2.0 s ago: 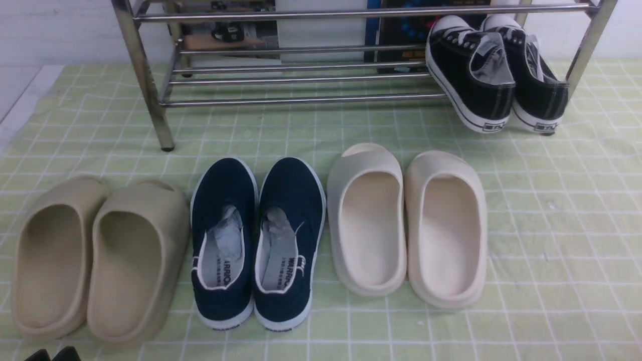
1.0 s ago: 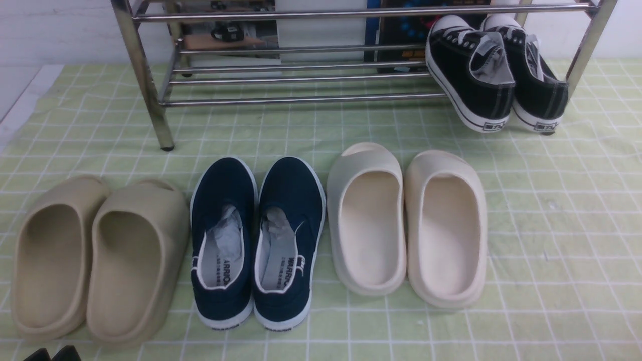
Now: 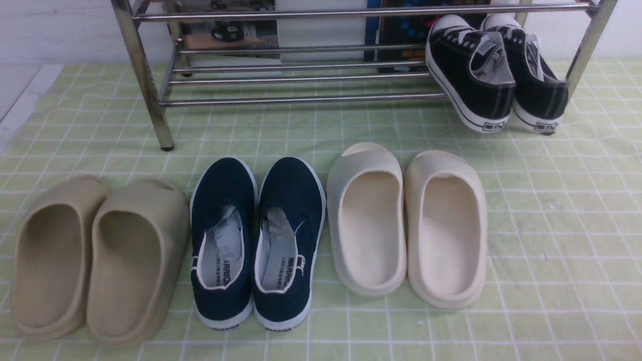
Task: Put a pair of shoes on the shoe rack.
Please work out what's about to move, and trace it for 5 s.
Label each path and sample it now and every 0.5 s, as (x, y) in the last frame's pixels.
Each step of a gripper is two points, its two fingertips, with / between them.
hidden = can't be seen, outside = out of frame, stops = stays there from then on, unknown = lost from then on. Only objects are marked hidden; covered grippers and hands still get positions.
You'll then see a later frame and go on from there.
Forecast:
navy slip-on shoe: (224, 244) (224, 244) (224, 244) (225, 235) (229, 195) (233, 152) (243, 98) (253, 76) (251, 80) stops
robot's left gripper: outside outside (98, 278)/(119, 267) (191, 230)/(217, 224) (202, 274)/(223, 273) (203, 167)/(205, 167) (235, 112)/(236, 112) (233, 94)/(234, 94) (228, 98)/(238, 96) (210, 57)/(238, 52) (221, 163)/(255, 161)

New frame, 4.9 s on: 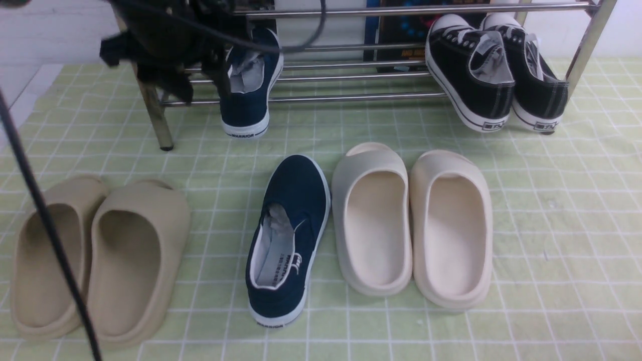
navy slip-on shoe: (250, 80) (250, 80) (251, 80) (257, 79) stops
navy slip-on shoe: (287, 240) (294, 213) (300, 186) (307, 152) (313, 118) (317, 97) (317, 94) (323, 92) (330, 77) (331, 74) (328, 80)
metal shoe rack: (361, 58) (361, 58) (363, 58) (371, 57) (380, 57) (385, 56) stops
black lace-up sneaker: (470, 74) (470, 74) (472, 74) (479, 73) (487, 73) stops
black lace-up sneaker: (525, 74) (525, 74) (526, 74) (534, 74) (542, 73) stops
robot's left gripper: (205, 97)/(239, 92) (252, 235)/(280, 236) (297, 140)/(298, 140) (302, 108)/(303, 108) (292, 107)/(293, 107) (285, 115)/(286, 115) (303, 107)/(304, 107) (308, 82)/(309, 82) (320, 70)/(321, 70) (315, 65)/(334, 58) (293, 40)/(322, 33)

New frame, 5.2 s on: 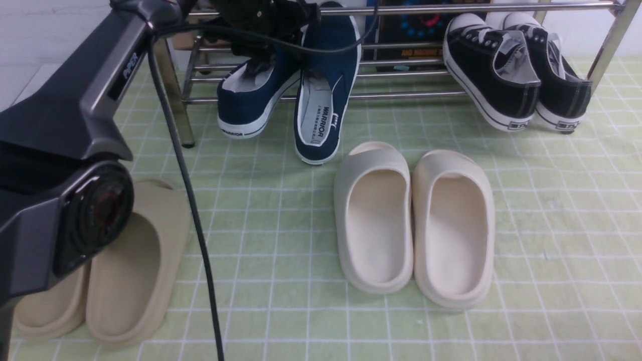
navy slip-on shoe: (327, 82) (328, 83) (327, 85) (327, 86) (327, 86) (327, 86) (327, 86) (339, 77) (349, 67) (329, 71) (319, 70)
robot's left gripper: (278, 49)/(306, 44) (276, 71)/(292, 70) (268, 57)/(269, 56) (267, 48)/(270, 47) (250, 48)/(280, 42) (286, 133)/(302, 133) (294, 142)/(315, 139) (306, 137)/(307, 137) (328, 94)/(330, 93) (304, 103)/(305, 102) (306, 82)/(326, 66)

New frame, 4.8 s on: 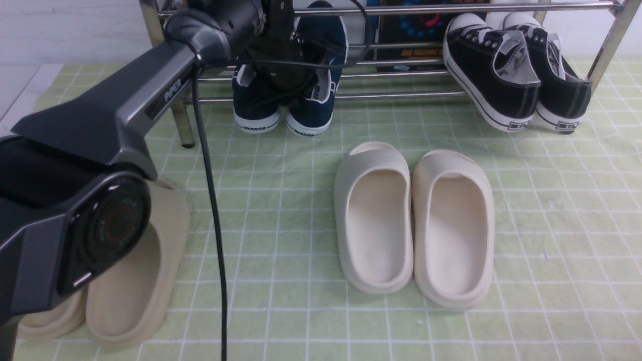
robot's left gripper: (305, 95)/(311, 90) (318, 64)/(345, 49) (307, 84)/(307, 84) (319, 141)/(319, 141) (332, 111)/(332, 111) (326, 80)/(326, 80) outside (150, 224)/(150, 224) (128, 271)/(128, 271) (100, 270)/(100, 270) (53, 342)/(53, 342)

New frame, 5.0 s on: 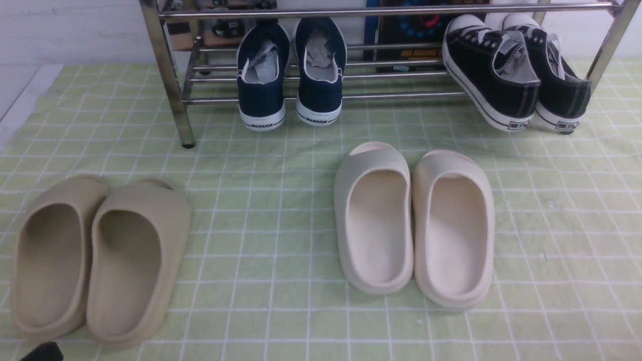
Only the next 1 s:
robot's left gripper: (53, 342)/(53, 342) outside (57, 360)/(57, 360)

